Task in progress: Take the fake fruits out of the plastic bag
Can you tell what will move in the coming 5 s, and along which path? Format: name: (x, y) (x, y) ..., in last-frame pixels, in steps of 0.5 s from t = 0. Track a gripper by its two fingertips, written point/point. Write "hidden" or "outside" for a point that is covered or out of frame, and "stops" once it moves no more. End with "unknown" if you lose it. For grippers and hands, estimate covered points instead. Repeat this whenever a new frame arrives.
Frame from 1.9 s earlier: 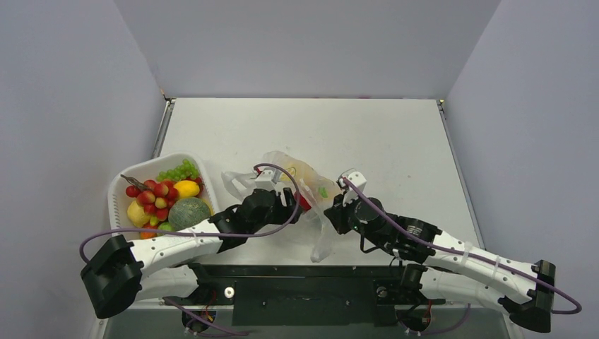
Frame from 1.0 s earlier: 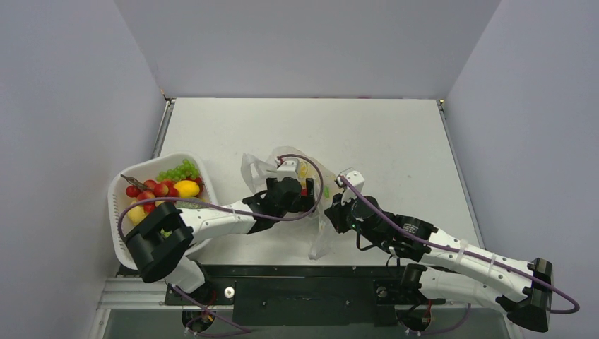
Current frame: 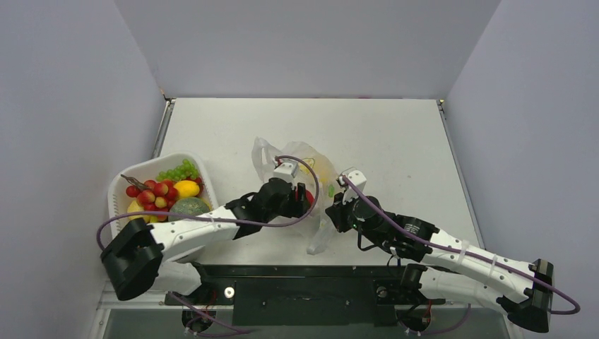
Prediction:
clear plastic bag: (298, 189) (298, 190) (298, 190) (298, 190) (298, 190) (298, 190) (296, 190) (283, 183) (271, 181) (282, 195) (286, 198)
red pomegranate: (302, 199) (294, 206) hidden hidden hidden hidden (143, 237) stops
yellow pear: (315, 172) (312, 176) (312, 176) (312, 176) (312, 176) (312, 176) (311, 176) (304, 166) (288, 173) (290, 181) (294, 183)
robot's left gripper: (293, 200)/(308, 203) (283, 205)/(297, 210) (217, 178)/(237, 176) (151, 207)/(169, 195) (134, 227)/(148, 209) (126, 236)/(147, 205) (171, 200)/(198, 184) (244, 190)/(261, 191) (248, 192)/(265, 195) (272, 214)/(289, 221) (273, 213)/(285, 216)
robot's right gripper: (326, 210)/(327, 210) (326, 209)/(328, 208) (326, 209)/(327, 209) (325, 210)/(327, 209) (324, 209)/(325, 209) (324, 209)/(325, 209) (323, 208)/(324, 207) (305, 198)/(307, 197) (283, 199)/(284, 198) (308, 224)/(310, 223) (314, 221)/(315, 220)

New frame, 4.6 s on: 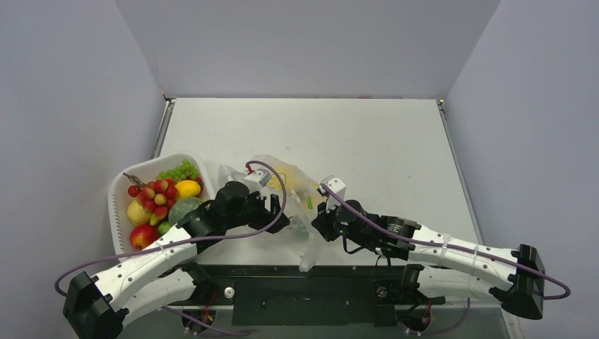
clear plastic bag: (285, 199) (286, 198) (287, 198) (294, 198) (302, 205) (303, 205) (302, 203) (300, 200) stops
dark green avocado: hidden hidden hidden hidden hidden hidden hidden hidden (189, 192) (146, 217) hidden
yellow pear: (291, 183) (295, 183) (299, 184) (306, 188) hidden hidden hidden hidden (298, 184) stops
robot's left gripper: (272, 215)/(289, 221) (274, 211)/(285, 214) (285, 205)/(302, 209) (295, 216)/(315, 225) (306, 228)/(326, 239) (303, 221)/(318, 229) (295, 206)/(310, 213) (253, 190)/(271, 196) (172, 203)/(191, 192) (145, 227)/(156, 210) (143, 228)/(164, 203)
robot's right gripper: (312, 223)/(313, 222) (314, 220)/(315, 219) (315, 218)/(316, 217) (317, 218)/(318, 217) (329, 228)/(330, 228) (330, 227)/(331, 226) (330, 221)/(331, 221) (330, 213)/(332, 213) stops

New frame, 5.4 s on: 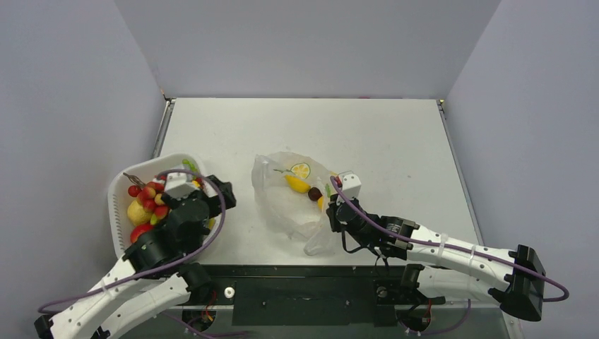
clear plastic bag: (296, 199) (297, 198) (298, 197) (299, 196) (299, 196) (297, 194) (295, 192) (294, 190) (298, 188) (304, 187) (304, 187)
yellow pear: (298, 184) (299, 183) (301, 181) (300, 181) (302, 180) (302, 177) (302, 174) (302, 171) (302, 166) stops
robot's left gripper: (200, 193)/(230, 183) (281, 198)/(303, 203) (295, 189)/(318, 196) (289, 178)/(312, 190) (305, 202)/(317, 204) (292, 191)/(304, 188) (287, 189)/(306, 179) (287, 190)/(306, 180) (296, 196)/(315, 188) (303, 197)/(322, 189) (305, 196)/(324, 189)
robot's right gripper: (327, 211)/(329, 210) (326, 212)/(328, 211) (326, 211)/(328, 210) (326, 211)/(327, 210) (326, 210)/(327, 210) (326, 211)/(328, 210) (326, 211)/(328, 210) (324, 193)/(344, 188) (320, 193)/(345, 187) (345, 198)/(348, 198) (325, 197)/(350, 193)

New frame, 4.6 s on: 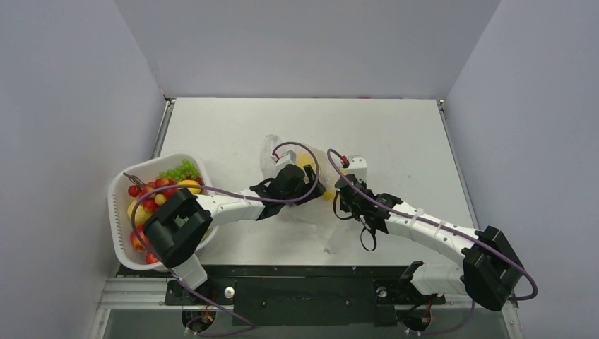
clear plastic bag: (305, 187) (304, 186) (302, 185) (289, 185) (292, 187) (300, 189) (305, 192) (304, 194) (303, 196) stops
yellow lemon: (330, 192) (329, 192) (328, 192) (311, 197) (313, 198) (319, 205) (322, 209) (307, 203) (291, 196) (272, 188) hidden
yellow pear: (304, 164) (304, 164) (303, 164) (297, 166) (297, 168) (306, 168) (314, 170) (311, 173) (307, 175) stops
robot's left gripper: (305, 196)/(324, 188) (304, 196)/(323, 189) (301, 198)/(320, 191) (291, 203)/(310, 196) (296, 204)/(315, 196) (306, 205)/(328, 198) (314, 205)/(329, 202) (310, 199)/(325, 200) (306, 195)/(316, 200) (233, 172)/(253, 172) (156, 193)/(178, 183)
robot's right gripper: (343, 197)/(347, 197) (326, 199)/(352, 194) (338, 195)/(340, 195) (313, 205)/(314, 205) (316, 202)/(318, 201) (324, 208)/(325, 208) (329, 210)/(330, 210) (332, 210)/(334, 210) (333, 206)/(334, 206) stops

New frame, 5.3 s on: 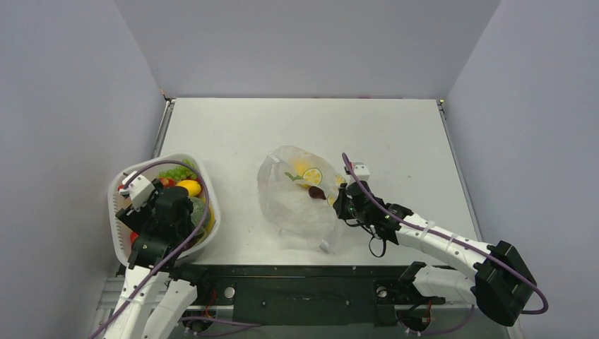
clear plastic bag: (299, 197) (299, 197) (289, 192) (286, 195) (286, 199) (286, 204) (292, 205) (296, 204) (295, 202) (294, 200) (292, 196)
dark purple fig: (317, 193) (317, 193) (310, 191) (306, 196) (302, 203) (299, 210) (306, 211) (311, 211) hidden hidden hidden
yellow pear: (305, 176) (305, 176) (298, 173) (293, 175) (289, 178) (285, 182) (296, 182) (305, 182) hidden hidden (298, 184)
robot's left gripper: (131, 214)/(152, 196) (137, 208)/(167, 185) (224, 180)/(248, 181) (274, 210)/(286, 219) (277, 220)/(295, 226) (266, 213)/(290, 211) (276, 207)/(300, 206) (290, 203)/(311, 203) (285, 208)/(307, 210) (284, 217)/(305, 219) (291, 225)/(309, 227)
robot's right gripper: (334, 205)/(336, 205) (333, 204)/(335, 204) (321, 201)/(322, 201) (298, 212)/(299, 211) (308, 221)/(309, 221) (310, 219)/(311, 219) (323, 230)/(325, 229) (327, 230)/(330, 229) (316, 203)/(340, 194) (317, 191)/(319, 190) (298, 166)/(300, 166)

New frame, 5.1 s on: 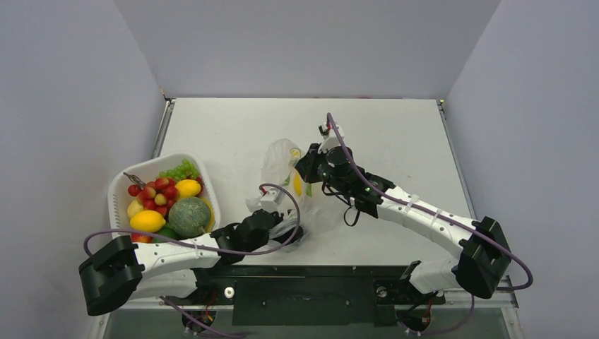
clear plastic bag: (291, 195) (294, 194) (299, 201) (305, 200) (306, 200) (308, 200) (307, 198) (306, 195) stops
dark purple fig: hidden (306, 206) (307, 206) (309, 207) (310, 208) hidden hidden (282, 199) hidden hidden hidden
yellow pear: (298, 184) (299, 188) (302, 189) (309, 189) (311, 189) (314, 187) (311, 187) stops
robot's left gripper: (292, 229)/(310, 231) (281, 212)/(302, 213) (287, 214)/(307, 214) (294, 205)/(313, 206) (299, 205)/(318, 208) (307, 205)/(316, 206) (307, 202)/(315, 204) (279, 197)/(287, 199) (220, 182)/(231, 181) (168, 185)/(178, 181) (157, 191)/(188, 177)
robot's right gripper: (294, 164)/(295, 164) (306, 193)/(330, 187) (327, 219)/(344, 216) (330, 236)/(331, 235) (328, 233)/(329, 233) (329, 232)/(330, 232) (330, 230)/(332, 230) (334, 221)/(336, 220) stops

